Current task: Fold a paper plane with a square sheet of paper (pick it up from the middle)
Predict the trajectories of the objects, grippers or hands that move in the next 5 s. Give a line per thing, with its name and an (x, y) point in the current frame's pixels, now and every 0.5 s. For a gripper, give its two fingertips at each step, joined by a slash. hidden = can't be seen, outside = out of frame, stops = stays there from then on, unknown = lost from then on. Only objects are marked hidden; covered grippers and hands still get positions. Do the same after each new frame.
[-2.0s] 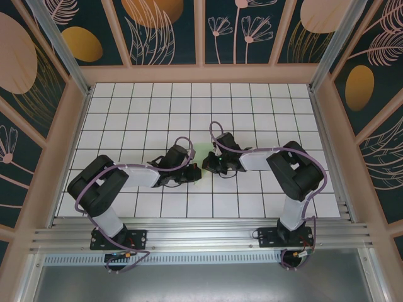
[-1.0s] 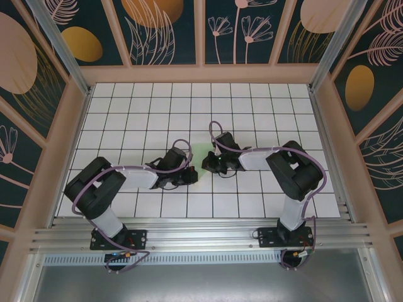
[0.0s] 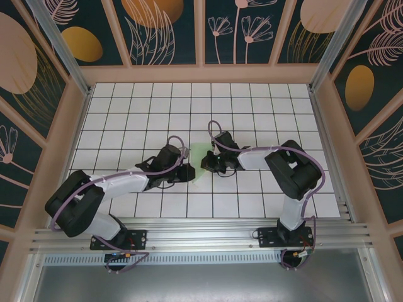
robot's left gripper: (193, 174)/(195, 174) (199, 176)/(200, 176) (196, 178)/(196, 178) (194, 180)/(195, 180) (190, 182)/(191, 182) (194, 170)/(196, 169) (197, 173)/(198, 173) stops
robot's right gripper: (202, 167)/(203, 167) (202, 167)/(203, 167) (202, 166)/(203, 167) (202, 166)/(203, 167) (202, 167)/(203, 167) (202, 166)/(202, 167) (201, 166)/(202, 166) (202, 165)/(203, 165) (201, 170)/(202, 170) (205, 163)/(206, 164) (211, 156)/(212, 156)

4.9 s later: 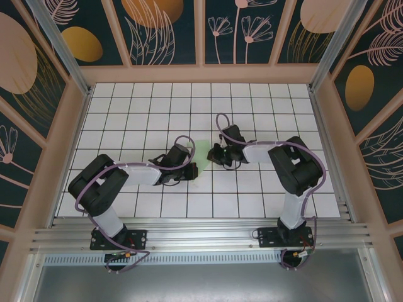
robot's left gripper: (196, 173)/(196, 173) (196, 173)/(196, 173) (195, 171)/(196, 171) (195, 164)/(195, 164) stops
robot's right gripper: (209, 158)/(210, 158) (204, 157)/(206, 157) (204, 162)/(204, 162) (204, 162)/(204, 162) (202, 163)/(202, 164) (201, 172)/(201, 172) (198, 170)/(199, 170) (199, 172)/(200, 172) (196, 175)/(197, 175) (195, 175)/(195, 176) (192, 178)/(193, 178)

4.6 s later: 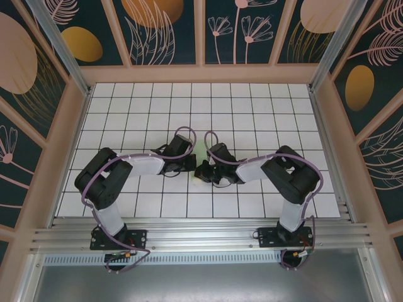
robot's left gripper: (194, 165)/(194, 165) (194, 165)/(195, 165) (194, 165)/(195, 165) (195, 161)/(198, 161) (194, 155)/(195, 155) (193, 162)/(195, 162) (193, 165)/(200, 166) (190, 172)/(199, 174) stops
robot's right gripper: (195, 175)/(195, 176) (192, 178)/(192, 178) (192, 178)/(193, 178) (214, 156)/(218, 158) (208, 156)/(213, 159) (203, 157)/(207, 158) stops

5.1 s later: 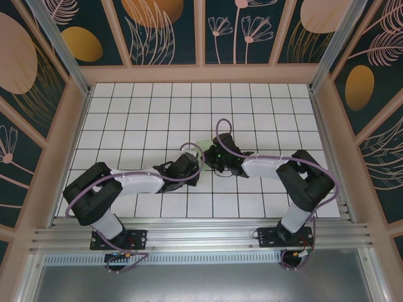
light green paper sheet: (202, 159) (201, 158) (200, 158) (201, 161) (202, 164) (206, 167) stops
robot's right gripper: (203, 158)/(204, 158) (202, 156)/(204, 158) (219, 148)/(225, 152) (209, 157)/(210, 157) (205, 158)/(206, 159) (215, 162)/(218, 163) (204, 163)/(210, 165) (202, 165)/(208, 168) (201, 162)/(206, 164) (199, 160)/(204, 163) (203, 158)/(210, 162)

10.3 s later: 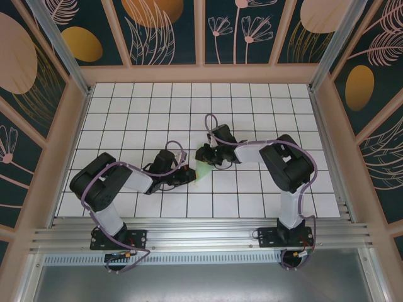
robot's left gripper: (197, 176)/(197, 176) (193, 173)/(196, 172) (195, 171)/(195, 171) (193, 172)/(194, 172) (193, 172)/(193, 172) (189, 172)/(193, 171) (196, 165)/(197, 164) (198, 171)/(199, 171) (198, 175)/(199, 175) (197, 177)/(198, 176) (196, 178)/(196, 178)

